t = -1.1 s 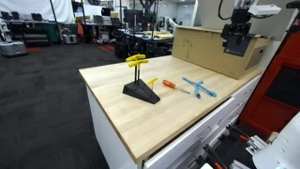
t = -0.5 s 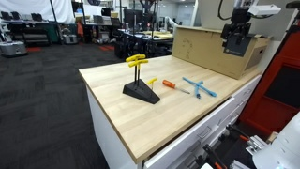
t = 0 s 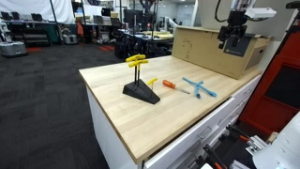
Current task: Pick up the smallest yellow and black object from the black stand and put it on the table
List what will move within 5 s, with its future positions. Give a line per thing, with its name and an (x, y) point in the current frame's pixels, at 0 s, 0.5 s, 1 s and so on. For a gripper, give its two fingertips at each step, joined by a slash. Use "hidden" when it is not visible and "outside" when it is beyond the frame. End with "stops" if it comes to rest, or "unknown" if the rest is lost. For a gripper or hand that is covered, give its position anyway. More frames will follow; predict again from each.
gripper: (233, 46)/(221, 48) (212, 60)/(202, 61) (194, 69)/(186, 70) (181, 74)/(175, 80) (178, 80)/(172, 86) (171, 82)/(165, 89) (163, 86)/(156, 93) (162, 82)/(154, 87) (159, 82)/(151, 87) (156, 85)/(149, 89) (152, 88)/(150, 90)

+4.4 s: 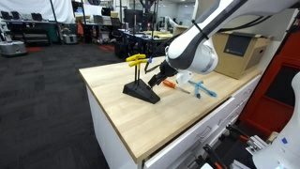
small yellow and black T-handle hex key: (152, 84) (152, 84) (151, 84) (148, 80) (147, 77) (157, 78) (168, 80) (174, 79) (176, 82) (180, 90) (175, 93)
gripper: (157, 84)/(149, 89) (153, 88)/(150, 90) (151, 89)/(150, 90) (151, 87)/(150, 87) (146, 76)/(145, 76) (164, 84)/(163, 84) (172, 85)/(172, 86) (175, 81)/(174, 81) (175, 83)/(175, 84) (181, 92)/(180, 92) (178, 91)/(176, 92)

